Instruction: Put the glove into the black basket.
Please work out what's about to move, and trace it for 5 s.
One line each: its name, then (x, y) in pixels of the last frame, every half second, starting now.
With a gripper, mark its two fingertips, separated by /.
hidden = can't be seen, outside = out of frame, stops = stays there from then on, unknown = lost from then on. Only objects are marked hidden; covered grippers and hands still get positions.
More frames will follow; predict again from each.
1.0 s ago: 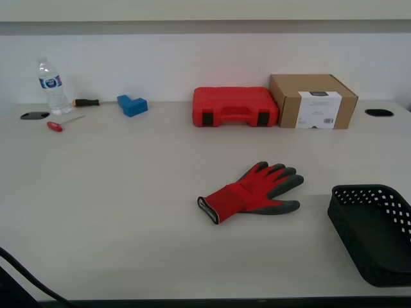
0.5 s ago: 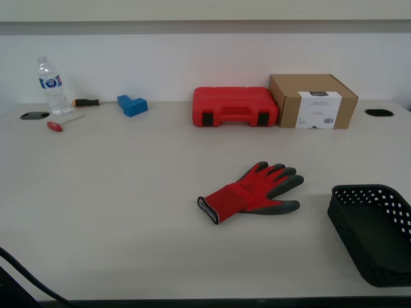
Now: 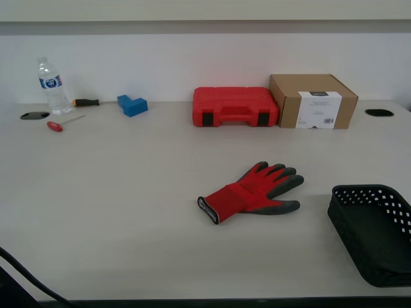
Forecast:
red and black work glove: (252, 193) (252, 193) (252, 193) (252, 193) (252, 193) (252, 193) (254, 192) (255, 162) (350, 150) (380, 180) (371, 214)
robot's right gripper: outside (353, 55)/(353, 55) (286, 127)/(287, 127) (266, 167)/(266, 167) (267, 180)/(276, 177) (264, 188)/(278, 180) (267, 190)/(267, 190) (270, 147)/(270, 147) (364, 135)/(364, 135) outside (395, 184)/outside

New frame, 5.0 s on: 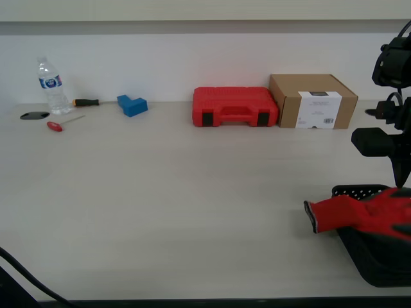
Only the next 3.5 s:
robot's right gripper: (395, 184)/outside (373, 124)/(394, 126) (372, 115)/(394, 117) stops

